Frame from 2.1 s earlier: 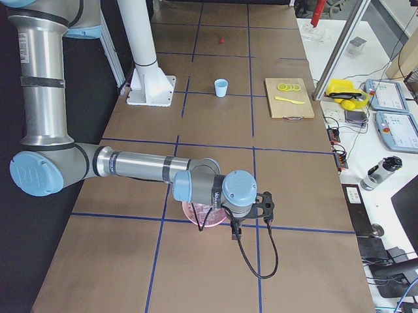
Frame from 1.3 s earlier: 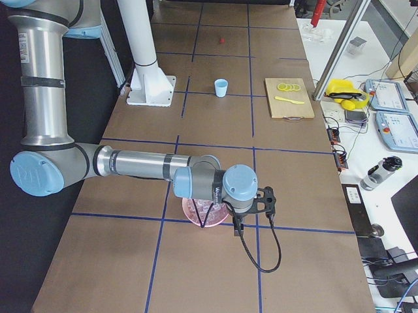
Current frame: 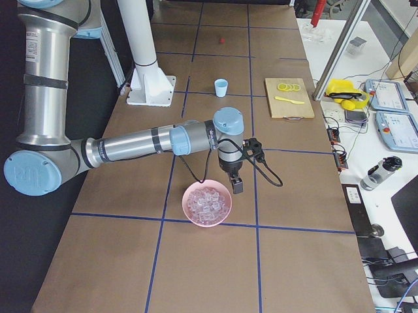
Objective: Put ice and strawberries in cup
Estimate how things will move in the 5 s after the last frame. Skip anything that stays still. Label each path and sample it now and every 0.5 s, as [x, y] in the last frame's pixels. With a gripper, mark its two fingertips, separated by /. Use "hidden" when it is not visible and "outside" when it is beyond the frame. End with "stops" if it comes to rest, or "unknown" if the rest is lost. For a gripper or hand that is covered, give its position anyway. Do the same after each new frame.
black robot gripper: [238, 193]/[235, 185] [231, 194]/[227, 187] [223, 194]/[219, 188] [217, 195]/[214, 190] [215, 197]/[211, 192] [212, 199]/[208, 194] [210, 201]/[206, 195] [208, 202]/[205, 196] [208, 204]/[204, 198] stops

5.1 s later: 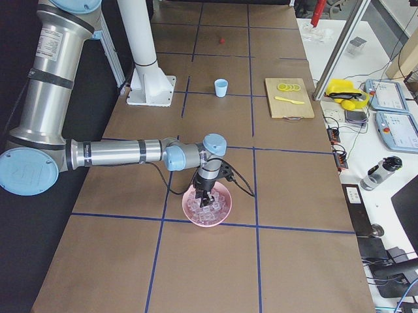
clear ice cube: [204, 203] [204, 203] [204, 203] [204, 203] [212, 186] [223, 159] [233, 130] [238, 90] [223, 76] hidden hidden
black robot gripper: [207, 205]/[204, 200] [207, 205]/[204, 200] [207, 205]/[204, 200] [205, 204]/[204, 201] [212, 186]/[211, 184] [223, 160]/[222, 157] [233, 131]/[232, 128] [238, 91]/[238, 88] [223, 77]/[223, 74] stops

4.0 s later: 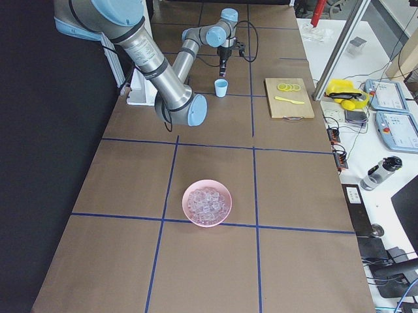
black robot gripper: [222, 76]/[222, 73] [222, 78]/[222, 75] [222, 80]/[222, 76] [222, 82]/[222, 78] [224, 105]/[221, 98] [226, 129]/[220, 120] [228, 154]/[218, 142] [223, 183]/[213, 173] [221, 202]/[211, 192] [222, 209]/[212, 198] [221, 210]/[213, 201]

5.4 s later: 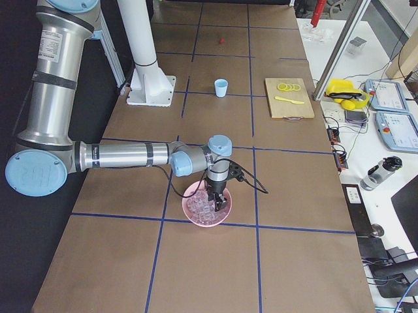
clear ice cube: [218, 207] [218, 207] [220, 200] [224, 176] [223, 137] [223, 98] [222, 76] [220, 77] hidden hidden hidden
black robot gripper: [221, 209]/[214, 202] [220, 208]/[215, 203] [221, 201]/[218, 198] [225, 177]/[222, 174] [224, 138]/[222, 135] [223, 99]/[223, 96] [222, 78]/[222, 74] [220, 79]/[220, 75] [221, 80]/[220, 75] stops

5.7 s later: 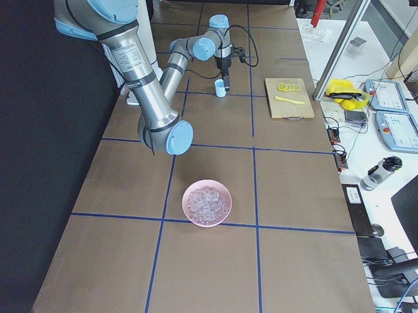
black robot gripper: [227, 91]/[225, 82] [224, 129]/[221, 120] [220, 168]/[217, 158] [217, 206]/[212, 196] [215, 210]/[210, 201] [212, 211]/[208, 203] [211, 212]/[207, 205] stops

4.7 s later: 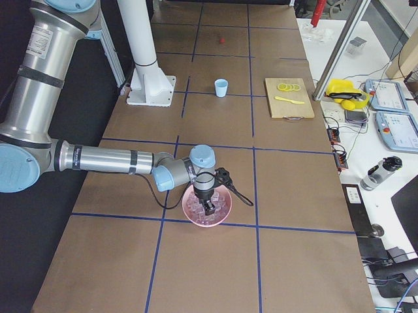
clear ice cube: [207, 210] [207, 210] [208, 210] [209, 209] [213, 198] [223, 169] [226, 136] [226, 103] [225, 77] [221, 79] hidden
black robot gripper: [210, 215]/[206, 207] [210, 216]/[206, 209] [210, 214]/[207, 208] [210, 212]/[208, 208] [214, 200]/[213, 197] [224, 170]/[223, 167] [226, 138]/[226, 134] [226, 104]/[226, 101] [225, 78]/[225, 75] [221, 80]/[221, 77] [221, 81]/[221, 77]

